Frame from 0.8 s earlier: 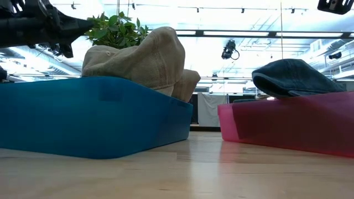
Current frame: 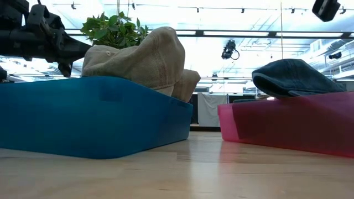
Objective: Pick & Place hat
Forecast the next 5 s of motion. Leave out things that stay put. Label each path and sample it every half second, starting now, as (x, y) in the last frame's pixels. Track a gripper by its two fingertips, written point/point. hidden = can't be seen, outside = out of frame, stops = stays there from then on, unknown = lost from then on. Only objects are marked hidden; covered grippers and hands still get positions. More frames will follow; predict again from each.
robot's right gripper: outside outside outside outside outside (289, 5)/(289, 5) (282, 41)/(282, 41) (282, 50)/(282, 50) stops

